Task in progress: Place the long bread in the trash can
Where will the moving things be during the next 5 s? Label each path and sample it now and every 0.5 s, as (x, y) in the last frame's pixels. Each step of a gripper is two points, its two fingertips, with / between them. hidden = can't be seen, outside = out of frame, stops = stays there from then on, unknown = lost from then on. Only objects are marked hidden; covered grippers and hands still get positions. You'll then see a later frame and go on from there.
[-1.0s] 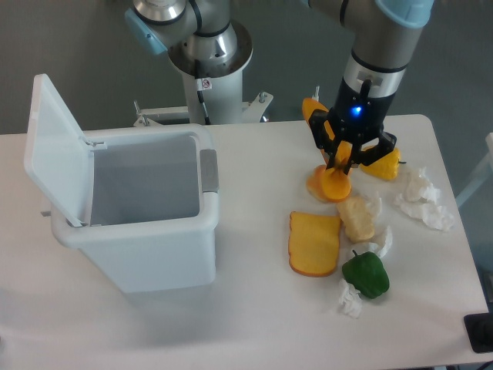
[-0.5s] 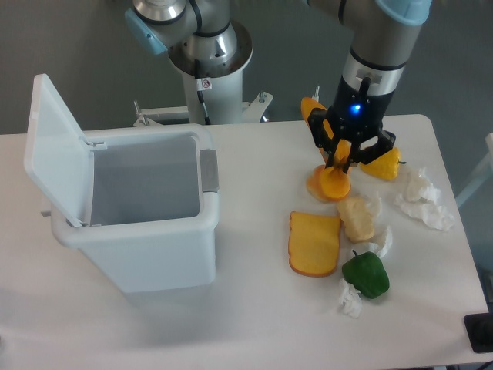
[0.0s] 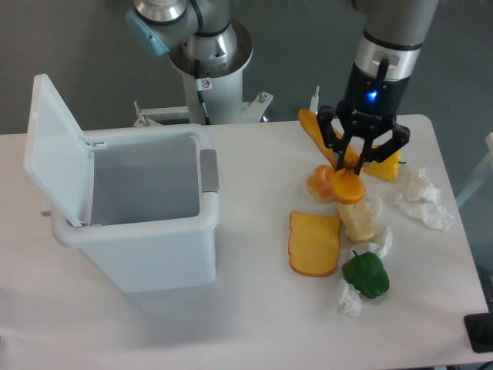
long orange bread: (332, 156) (338, 162) (325, 143) (307, 117) (282, 105) (244, 123) (209, 148) (174, 169) (145, 187) (131, 197) (123, 195)
gripper: (355, 174)/(336, 168) (369, 178)/(347, 174) (362, 150)/(337, 147) (348, 100)/(319, 97) (317, 98)/(288, 92) (269, 125)/(241, 117) (228, 155)/(201, 144) (187, 176)/(162, 164) (153, 195)/(131, 181) (137, 208)/(118, 194) (125, 206)/(107, 191)

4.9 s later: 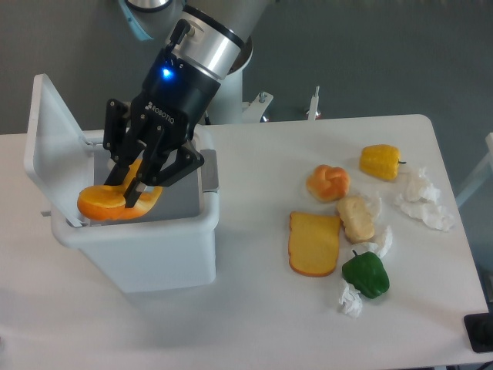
long orange bread: (122, 195) (124, 191) (125, 187) (124, 190) (122, 195) (125, 196) (128, 200) (131, 214) (127, 204) stops
gripper: (126, 205)/(107, 190) (121, 204)/(103, 189) (128, 195)/(110, 181) (131, 202)/(113, 187) (127, 206)/(110, 191) (134, 212)/(116, 196) (141, 216)/(114, 192) (154, 219)/(114, 185) (180, 217)/(132, 180) (253, 209)/(195, 176) (316, 200)/(255, 183)

